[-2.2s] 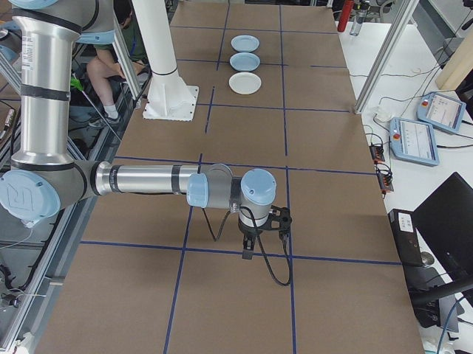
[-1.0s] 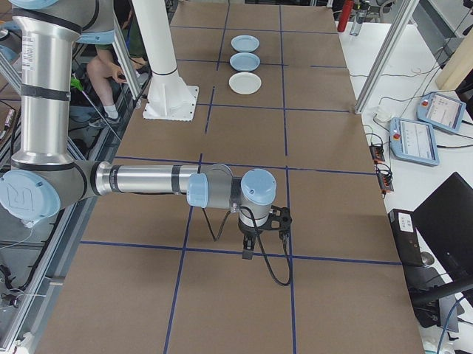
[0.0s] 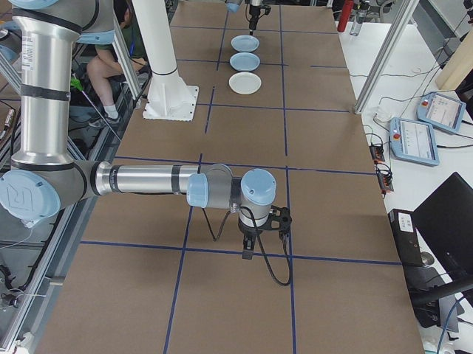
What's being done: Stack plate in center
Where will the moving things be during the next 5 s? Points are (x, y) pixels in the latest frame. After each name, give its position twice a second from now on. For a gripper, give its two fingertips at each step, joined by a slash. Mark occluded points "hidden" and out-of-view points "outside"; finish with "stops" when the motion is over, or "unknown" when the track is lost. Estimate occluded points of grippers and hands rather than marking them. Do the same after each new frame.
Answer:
light blue plate: (245, 44) (246, 42) (247, 41) (250, 39) (256, 34) (253, 45) (249, 55) (247, 60) stops
right gripper: (251, 35)/(251, 32) (251, 35)/(251, 32) (251, 34)/(251, 32) (252, 33)/(252, 30) (257, 28)/(257, 26) (253, 39)/(253, 37) (249, 48)/(249, 46) (248, 51)/(248, 48) (248, 53)/(248, 50) (249, 54)/(247, 52) (246, 61)/(244, 58)

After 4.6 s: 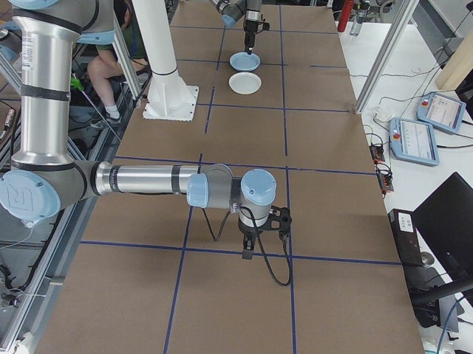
white plate: (245, 83) (245, 83) (245, 83) (244, 83) (241, 84) (239, 83) (242, 68) (245, 57) stops
right gripper: (249, 55)/(247, 52) (244, 63)/(243, 60) (240, 71)/(239, 68) (236, 76)/(235, 73) (235, 74)/(234, 72) (235, 70)/(234, 69) (239, 57)/(238, 55) (242, 46)/(242, 44) (243, 45)/(243, 43) (243, 44)/(243, 42) (245, 42)/(245, 40)

